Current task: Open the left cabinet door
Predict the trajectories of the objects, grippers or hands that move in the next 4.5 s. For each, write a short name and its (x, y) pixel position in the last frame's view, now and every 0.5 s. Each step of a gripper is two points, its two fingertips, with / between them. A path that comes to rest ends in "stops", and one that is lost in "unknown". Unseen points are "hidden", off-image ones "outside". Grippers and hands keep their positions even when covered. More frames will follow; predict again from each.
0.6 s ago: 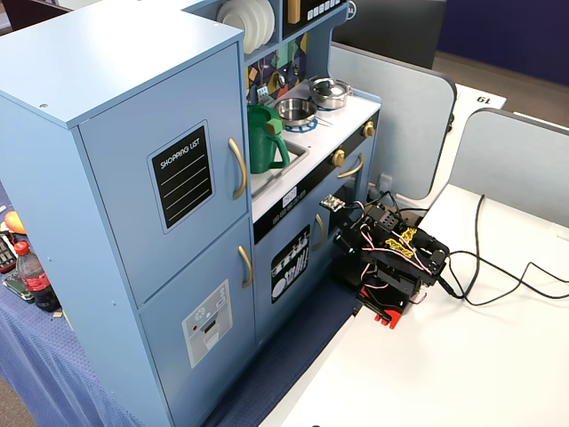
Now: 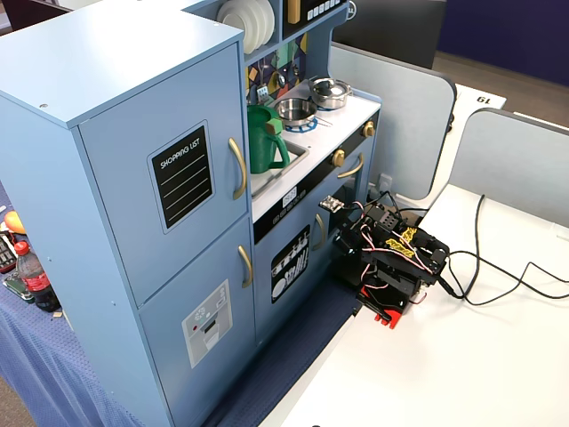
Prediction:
blue cabinet door with shopping list sticker: (175, 171) (175, 171) (175, 171) (179, 173) (188, 178) (195, 182) (198, 185) (201, 189) (206, 197) (210, 204)
gripper: (341, 255)/(341, 256) (307, 234)/(307, 235) (272, 180)/(270, 188) (251, 171)/(250, 182) (240, 181)/(241, 193) (276, 187)/(279, 197) (264, 171)/(261, 177) (258, 210)/(261, 219) (274, 211)/(273, 215) (336, 256)/(335, 257)

